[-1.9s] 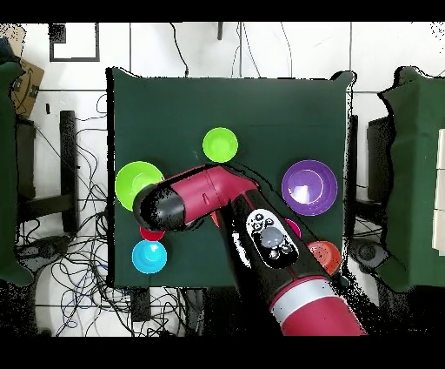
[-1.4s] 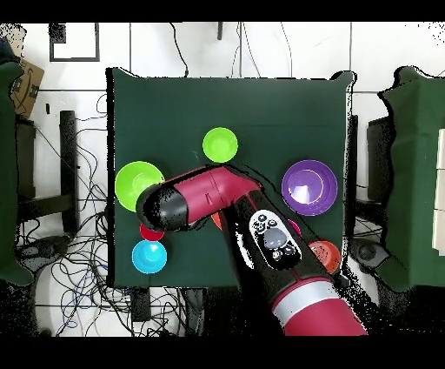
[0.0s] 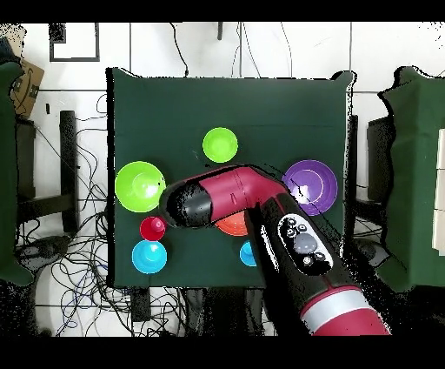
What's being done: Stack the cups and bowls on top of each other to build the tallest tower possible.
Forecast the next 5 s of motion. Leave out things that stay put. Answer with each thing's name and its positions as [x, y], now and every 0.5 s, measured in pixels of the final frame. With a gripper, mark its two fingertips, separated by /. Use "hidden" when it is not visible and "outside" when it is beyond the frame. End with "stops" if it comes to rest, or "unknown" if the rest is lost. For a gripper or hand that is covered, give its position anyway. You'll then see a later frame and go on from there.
gripper: [190, 203]/[201, 193] [195, 206]/[206, 196] [203, 212]/[214, 203] [208, 220]/[219, 210] [210, 230]/[219, 218] [198, 229]/[206, 216] [184, 229]/[191, 216] [179, 228]/[186, 215] [163, 231]/[169, 217] [161, 230]/[167, 217] [164, 227]/[170, 214]

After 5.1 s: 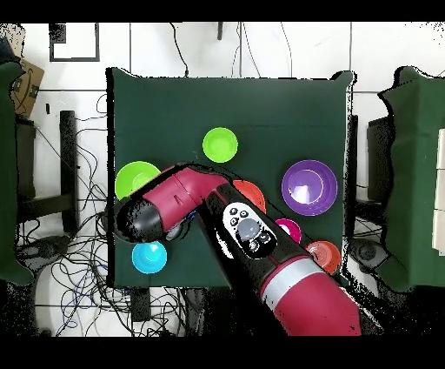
gripper: [162, 224]/[169, 210] [150, 201]/[158, 188] [158, 189]/[169, 179] [167, 185]/[180, 179] [172, 183]/[185, 177] [171, 182]/[184, 176] [168, 179]/[181, 172] [158, 174]/[170, 168] [150, 178]/[162, 171] stops

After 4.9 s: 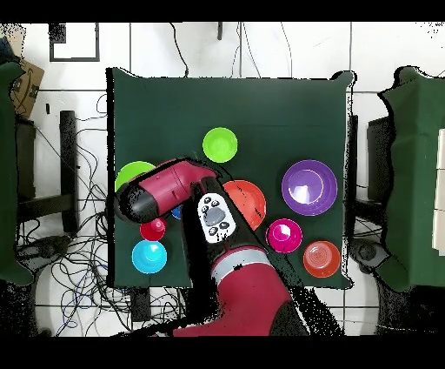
gripper: [152, 180]/[163, 173] [152, 180]/[164, 173] [152, 180]/[164, 173] [152, 180]/[164, 173] [153, 178]/[165, 172] [160, 182]/[172, 175] [166, 184]/[177, 177] [170, 185]/[181, 177] [170, 185]/[181, 177] stops

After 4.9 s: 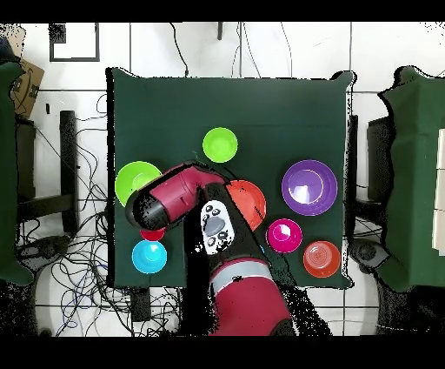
gripper: [171, 183]/[182, 175] [170, 178]/[182, 171] [161, 174]/[172, 167] [154, 176]/[165, 169] [149, 180]/[160, 172] [151, 179]/[162, 172] [155, 180]/[166, 172] [156, 181]/[167, 173] [157, 186]/[168, 178] [162, 192]/[172, 184] [167, 195]/[178, 187]

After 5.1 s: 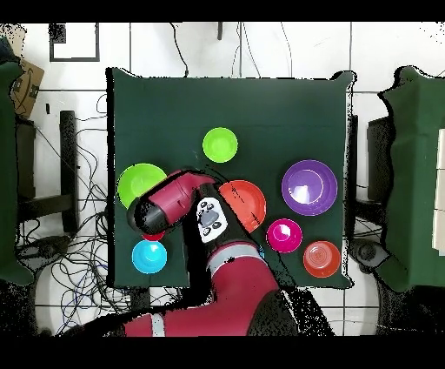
large green bowl: [143, 189] [142, 189] [141, 191] [141, 192] [142, 192] [142, 192] [142, 192] [143, 191] [145, 191] [156, 190] [169, 176]
gripper: [167, 194]/[178, 186] [166, 191]/[176, 183] [166, 188]/[176, 181] [163, 186]/[174, 178] [165, 189]/[175, 181] [164, 190]/[174, 182] [165, 183]/[168, 181] [165, 181]/[165, 181] [166, 182]/[166, 182] [176, 178]/[176, 178] [185, 166]/[185, 166]

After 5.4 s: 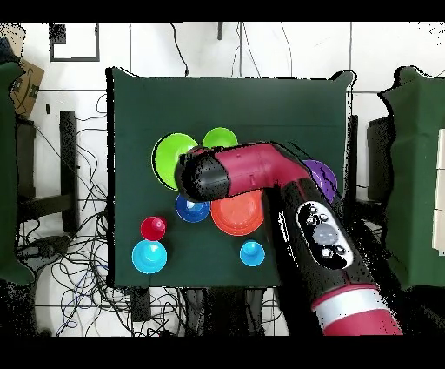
large green bowl: [180, 162] [193, 158] [199, 154] [193, 152] [196, 155] [204, 161] [209, 161] [211, 159] stops
gripper: [203, 153]/[203, 153] [229, 147]/[229, 147] [227, 144]/[227, 144] [220, 142]/[220, 142] [223, 144]/[223, 144] [231, 152]/[231, 152] [236, 149]/[236, 149] [237, 147]/[237, 147] [237, 146]/[237, 146] stops

